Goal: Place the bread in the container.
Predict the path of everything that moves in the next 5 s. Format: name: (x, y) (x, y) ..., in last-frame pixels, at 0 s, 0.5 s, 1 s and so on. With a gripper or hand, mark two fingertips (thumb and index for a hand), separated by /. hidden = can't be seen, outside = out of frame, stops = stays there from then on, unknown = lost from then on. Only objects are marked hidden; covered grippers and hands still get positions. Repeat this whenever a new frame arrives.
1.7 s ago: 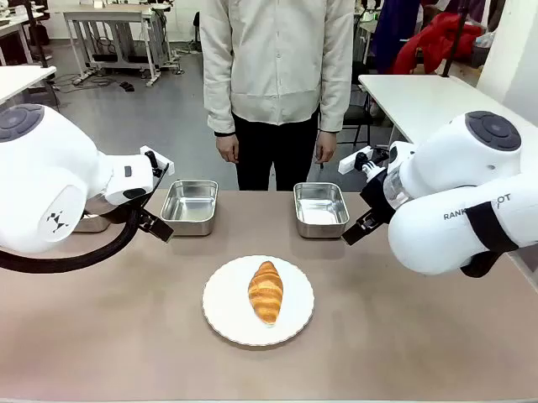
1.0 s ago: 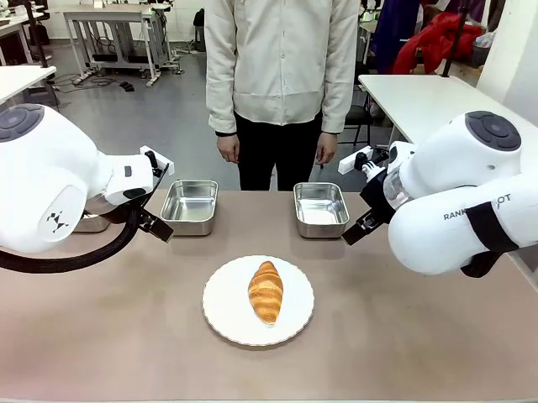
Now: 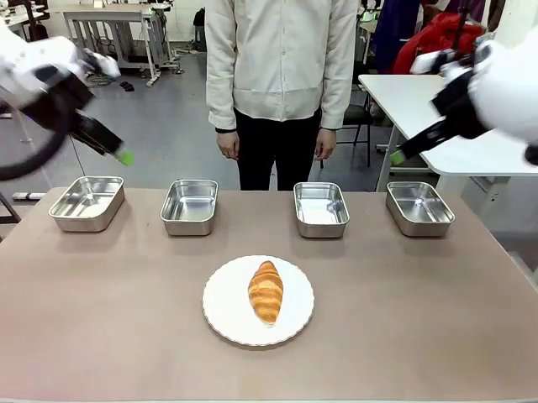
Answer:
robot's left gripper: (134, 166)/(111, 155) (47, 142)/(45, 133) (51, 144)/(48, 134) (28, 107)/(26, 97) outside (3, 86)/(2, 76) stops
robot's right gripper: (420, 149)/(391, 161) (488, 145)/(466, 155) (487, 145)/(465, 156) (507, 120)/(487, 126) (522, 110)/(508, 113) (528, 107)/(513, 108) stops

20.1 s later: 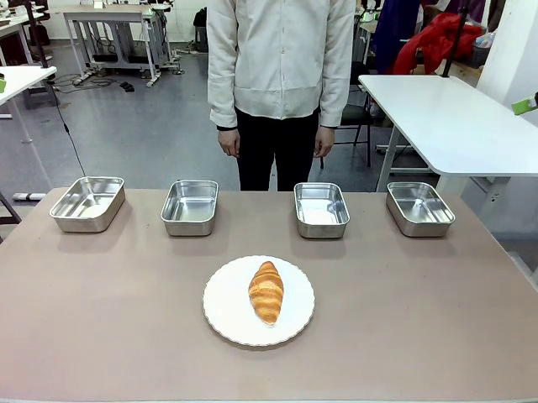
hand on the left: (237, 156)/(233, 156) (237, 156)/(233, 156) (237, 154)/(235, 156) (238, 149)/(235, 151) (235, 149)/(231, 148) (231, 151)/(227, 152) (230, 150)/(225, 152) (229, 150)/(226, 153) (234, 151)/(231, 154) (234, 146)/(230, 149) (234, 143)/(230, 144)
hand on the right: (315, 155)/(319, 156) (315, 155)/(319, 156) (314, 156)/(318, 157) (314, 156)/(318, 157) (314, 154)/(318, 155) (313, 153)/(317, 155) (313, 152)/(315, 156) (314, 151)/(316, 155) (315, 148)/(319, 152) (314, 143)/(319, 151) (315, 142)/(319, 147)

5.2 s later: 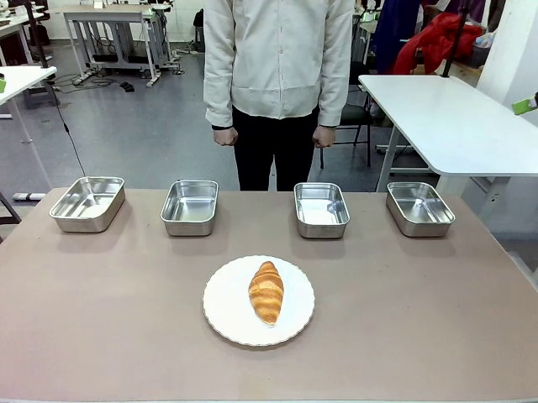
hand on the right: (314, 142)/(319, 146) (314, 145)/(319, 149) (314, 147)/(319, 151) (313, 143)/(318, 146) (313, 143)/(318, 146) (315, 149)/(320, 152) (315, 150)/(320, 153) stops

